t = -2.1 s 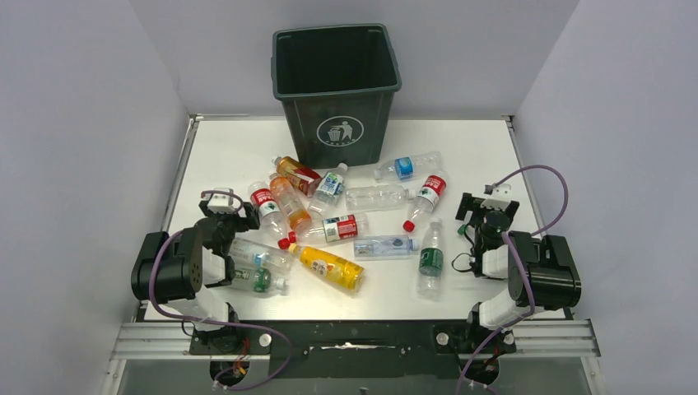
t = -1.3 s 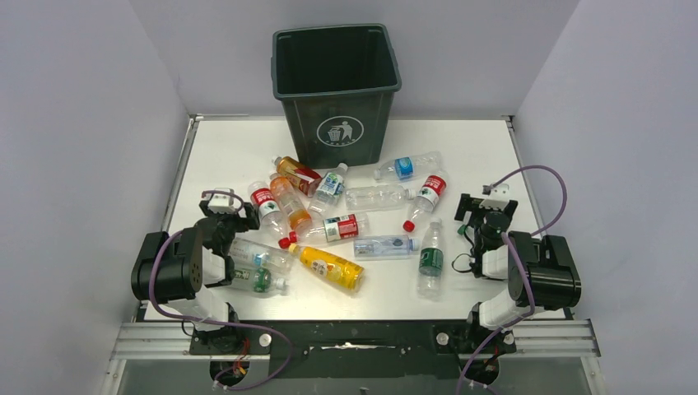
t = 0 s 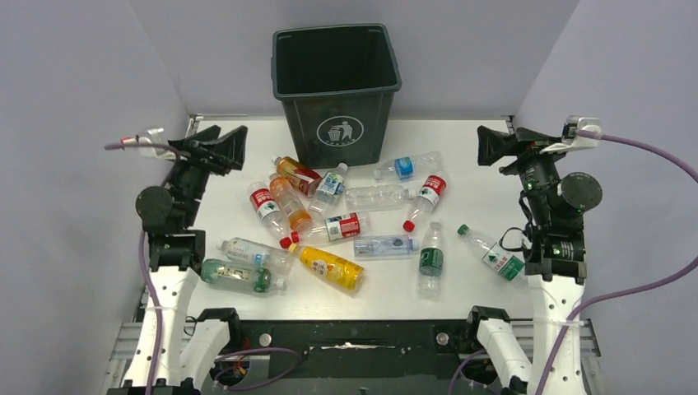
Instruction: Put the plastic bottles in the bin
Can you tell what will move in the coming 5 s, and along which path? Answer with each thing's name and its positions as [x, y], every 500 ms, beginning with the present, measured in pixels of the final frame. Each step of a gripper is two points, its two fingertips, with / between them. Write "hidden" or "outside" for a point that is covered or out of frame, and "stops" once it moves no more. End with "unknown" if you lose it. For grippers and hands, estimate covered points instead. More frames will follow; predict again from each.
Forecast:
robot's left gripper: [217, 125]/[243, 126] [240, 102]/[256, 105] [315, 150]/[319, 151] [355, 178]/[379, 184] [369, 193]/[395, 204] [386, 191]/[411, 201] [411, 192]/[436, 207] [419, 182]/[445, 196] [417, 183]/[442, 197] [414, 188]/[439, 201] [413, 190]/[436, 203]
robot's right gripper: [483, 126]/[520, 127] [465, 133]/[497, 129] [448, 154]/[472, 162] [446, 169]/[470, 181] [450, 177]/[476, 189] [459, 172]/[487, 184] [461, 173]/[490, 186] [461, 174]/[491, 186] [459, 194]/[488, 205] [454, 206]/[483, 217] [454, 206]/[482, 218]

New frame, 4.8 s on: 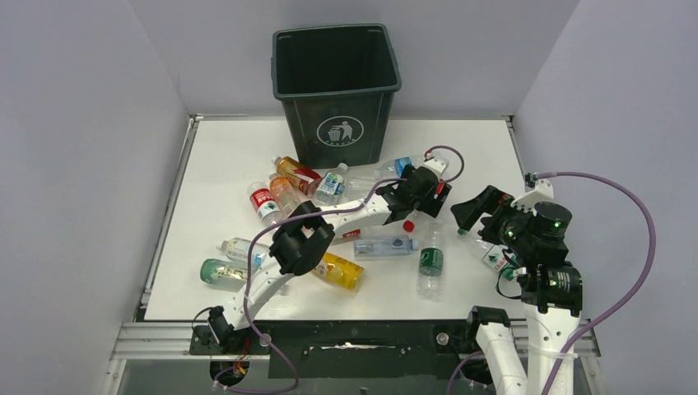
clear bottle with red label and red cap: [425, 201] [425, 200] [424, 186] [416, 164] [374, 105] [299, 58] [287, 37] hidden hidden hidden hidden
robot's left gripper: [413, 190]/[437, 203] [417, 192]/[433, 202] [417, 191]/[432, 200] [416, 159]/[433, 167] [380, 100]/[400, 105] [285, 55]/[306, 54] [263, 23]/[283, 21] [275, 41]/[301, 39] [268, 64]/[293, 58] [307, 142]/[327, 139] [348, 186]/[370, 186]
robot's right gripper: [454, 206]/[482, 217] [453, 207]/[481, 218] [452, 209]/[480, 220] [452, 209]/[480, 221] [450, 210]/[477, 222] [450, 210]/[477, 222] [447, 209]/[473, 222] [447, 208]/[472, 222] [451, 203]/[478, 218] [452, 224]/[479, 242] [450, 231]/[475, 251]

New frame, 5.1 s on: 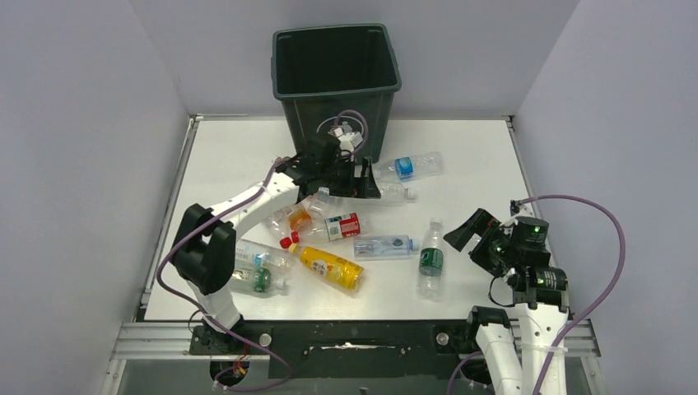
green-label bottle with white cap: [431, 260] [431, 260] [431, 260] [431, 260] [431, 260] [431, 260] [431, 260] [432, 260] [434, 251] [432, 231] [426, 222]
robot's left gripper: [357, 193]/[379, 194] [357, 203]/[383, 206] [370, 221]/[398, 226] [364, 215]/[392, 218] [357, 208]/[384, 213] [361, 230]/[386, 236] [354, 241]/[379, 248] [360, 249]/[385, 257] [369, 247]/[394, 254] [385, 240]/[408, 247] [392, 244]/[415, 250]
robot's right gripper: [446, 236]/[471, 254] [434, 242]/[459, 254] [426, 249]/[449, 259] [428, 243]/[451, 255] [430, 234]/[454, 249] [415, 237]/[445, 249] [418, 241]/[447, 252] [423, 250]/[442, 258] [427, 237]/[444, 244] [425, 217]/[441, 224] [416, 210]/[431, 218]

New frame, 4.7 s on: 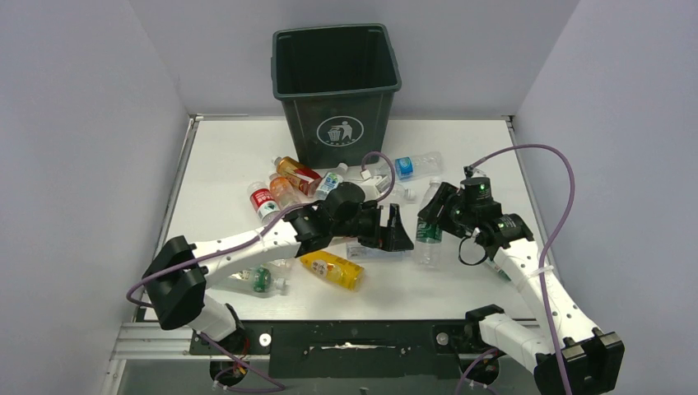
green-label bottle with white cap: [430, 225] [424, 220] [418, 216] [414, 215] [408, 209] [397, 191] [375, 143] [354, 91] [330, 37] [320, 34] hidden
robot's left gripper: [391, 240]/[413, 246] [393, 243]/[417, 249] [398, 237]/[422, 244] [402, 236]/[420, 240] [402, 234]/[417, 238] [385, 215]/[401, 218] [371, 169]/[387, 171] [348, 116]/[364, 116] [330, 62]/[345, 61] [312, 56]/[329, 52] [309, 70]/[331, 65]
robot's right gripper: [421, 215]/[437, 223] [414, 206]/[428, 214] [408, 206]/[421, 214] [403, 206]/[416, 214] [398, 204]/[422, 218] [415, 195]/[443, 211] [431, 197]/[460, 215] [434, 203]/[463, 220] [443, 214]/[472, 236] [446, 221]/[474, 245] [447, 223]/[473, 249]

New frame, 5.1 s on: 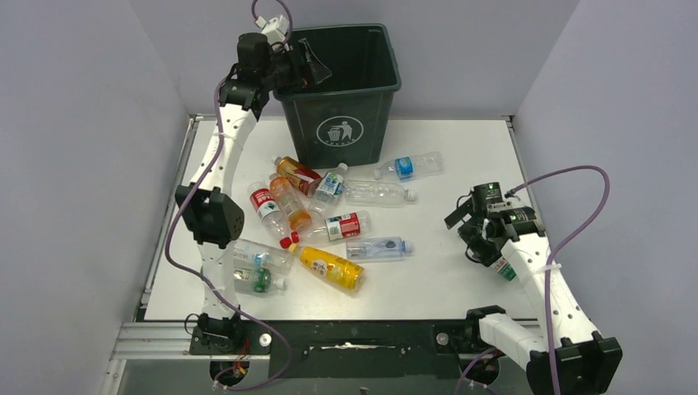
green-label bottle with green cap: [493, 254] [493, 254] [493, 254] [493, 254] [493, 254] [493, 254] [492, 255] [491, 254] [486, 242] [477, 223] [458, 220]
robot's left gripper: [307, 77]/[329, 72] [298, 90]/[321, 87] [300, 107]/[322, 105] [322, 131]/[344, 135] [338, 152]/[361, 160] [337, 161]/[361, 168] [339, 167]/[363, 175] [339, 176]/[364, 183] [338, 180]/[363, 188] [343, 188]/[366, 198] [359, 205]/[381, 216]
robot's right gripper: [450, 228]/[475, 255] [468, 235]/[483, 268] [484, 235]/[488, 270] [490, 236]/[486, 269] [494, 241]/[488, 273] [507, 248]/[499, 277] [514, 249]/[507, 278] [506, 252]/[505, 273] [498, 243]/[502, 262] [483, 211]/[495, 228] [456, 204]/[473, 218]

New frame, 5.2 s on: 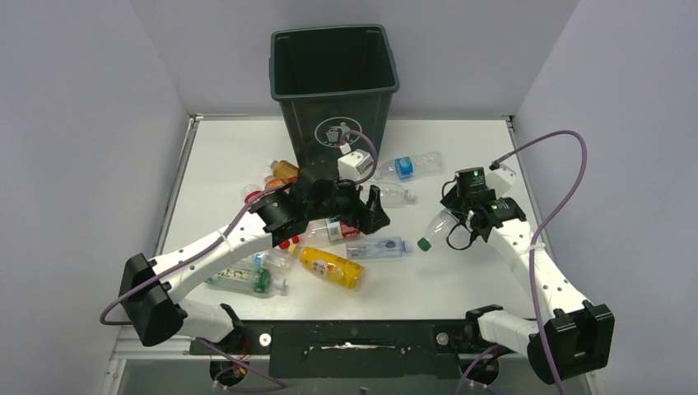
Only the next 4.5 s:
green-label bottle with green cap: [449, 218] [441, 215] [428, 211] [416, 212] [414, 212] stops
robot's left gripper: [366, 206]/[389, 220] [370, 211]/[395, 227] [386, 215]/[410, 232] [397, 213]/[422, 229] [395, 209]/[420, 223] [397, 210]/[415, 220] [398, 210]/[415, 220] [398, 212]/[413, 220] [397, 215]/[411, 223] [395, 217]/[409, 225]
robot's right gripper: [451, 202]/[468, 216] [440, 196]/[458, 209] [424, 190]/[442, 201] [411, 191]/[430, 202] [404, 191]/[423, 202] [404, 191]/[423, 202] [403, 192]/[423, 202] [403, 193]/[423, 203] [401, 194]/[423, 206] [398, 190]/[427, 207]

